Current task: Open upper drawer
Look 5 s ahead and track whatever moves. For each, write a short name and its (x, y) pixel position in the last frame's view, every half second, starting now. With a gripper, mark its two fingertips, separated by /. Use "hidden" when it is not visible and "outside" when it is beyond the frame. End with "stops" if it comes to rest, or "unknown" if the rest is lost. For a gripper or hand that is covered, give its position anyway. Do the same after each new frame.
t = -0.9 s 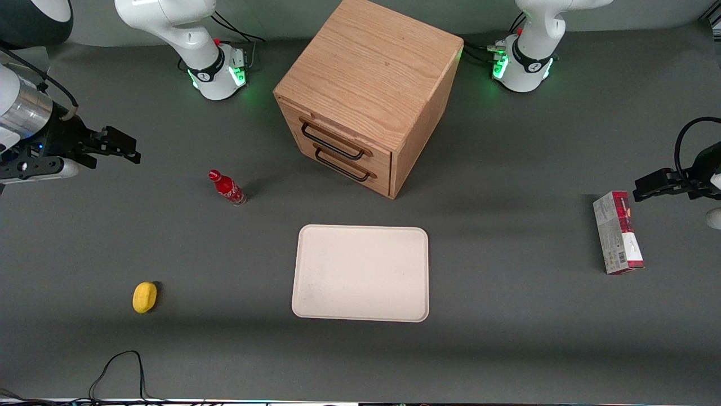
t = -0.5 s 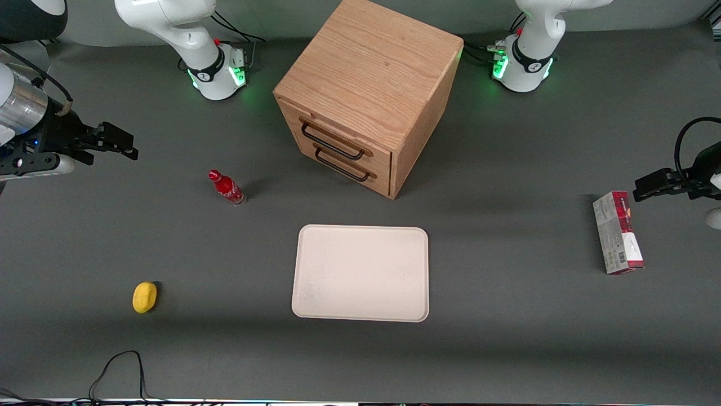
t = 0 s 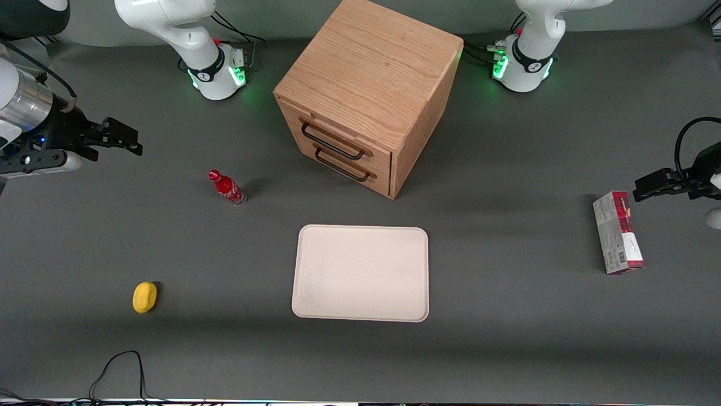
wooden upper drawer: (363, 97) (363, 97) (362, 98) (361, 99) (360, 101) (358, 103) (357, 105) (355, 108) (349, 118) (340, 132) (332, 144)
gripper: (99, 157)/(140, 152) (131, 166)/(170, 158) (192, 177)/(228, 155) (280, 187)/(305, 157) (308, 183)/(329, 152) (313, 185)/(332, 154) (317, 186)/(335, 157) (314, 192)/(331, 161) (309, 204)/(327, 173) (295, 219)/(313, 189) (282, 232)/(302, 203)

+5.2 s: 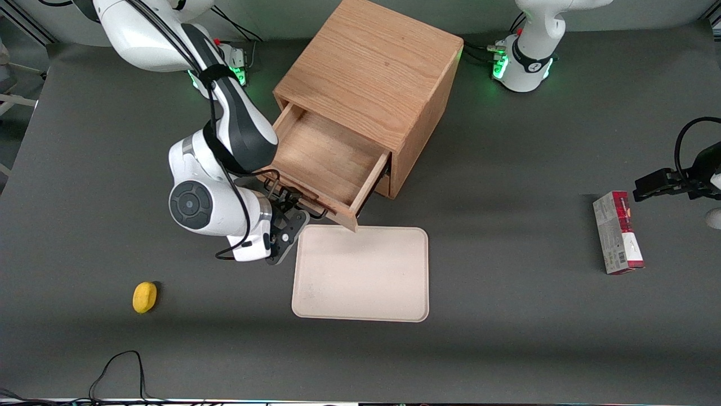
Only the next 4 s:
wooden upper drawer: (330, 148) (324, 158) (318, 167) (312, 175) stops
gripper: (279, 234)/(299, 205) (270, 245)/(291, 216) (263, 255)/(285, 226) (253, 267)/(276, 238) (251, 270)/(275, 241) (250, 265)/(273, 236) (229, 252)/(252, 222) (146, 233)/(176, 204) (127, 181)/(165, 171)

